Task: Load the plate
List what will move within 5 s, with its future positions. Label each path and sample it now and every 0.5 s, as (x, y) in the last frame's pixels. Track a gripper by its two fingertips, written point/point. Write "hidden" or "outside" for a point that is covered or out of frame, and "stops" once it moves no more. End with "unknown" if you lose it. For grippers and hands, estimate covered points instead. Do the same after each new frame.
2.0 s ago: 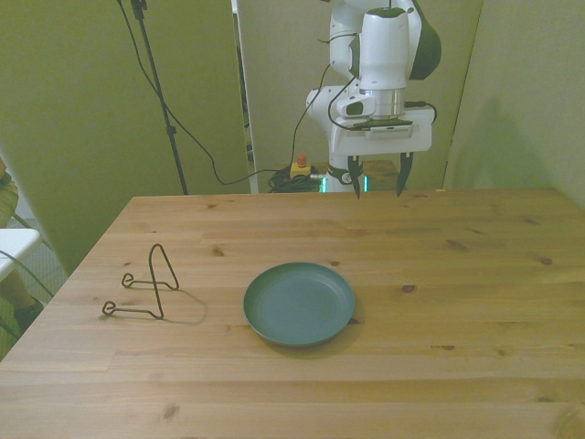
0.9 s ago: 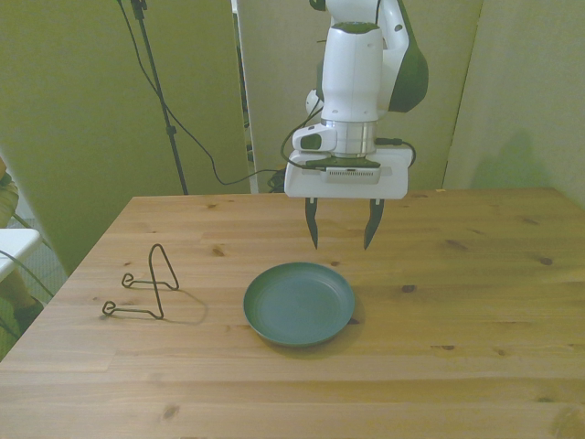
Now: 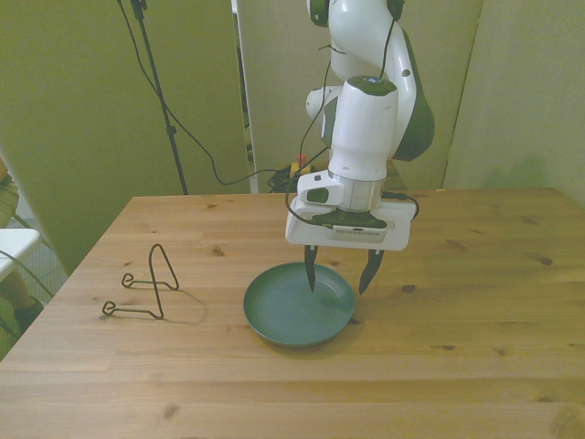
teal plate: (299, 305) (299, 305) (299, 305) (296, 305) (285, 305) (278, 301) (272, 269) (259, 236) (244, 228) (195, 201) (173, 198)
robot gripper: (313, 292)/(360, 294) (312, 298)/(356, 304) (309, 299)/(353, 305) (314, 299)/(346, 305) (322, 301)/(335, 304) (325, 301)/(329, 304) (321, 252)/(326, 256) (307, 203)/(313, 208) (286, 188)/(293, 192) (236, 159)/(241, 161) (209, 153)/(214, 154)

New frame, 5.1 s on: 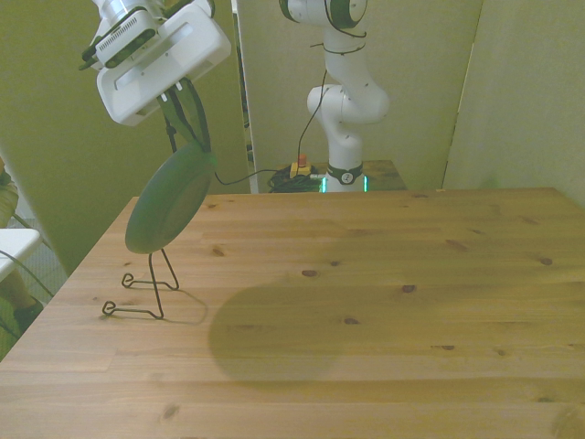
teal plate: (170, 199) (147, 202) (138, 211) (132, 222) (129, 235) (129, 246) (129, 253) (130, 259) (131, 262) stops
robot gripper: (205, 153)/(210, 154) (182, 156)/(187, 157) (168, 166)/(174, 167) (157, 179)/(163, 179) (151, 194)/(156, 194) (148, 208)/(153, 208) (148, 215)/(153, 215) (147, 222)/(153, 221) (137, 215)/(153, 211) (120, 199)/(153, 189) (103, 182)/(154, 166)

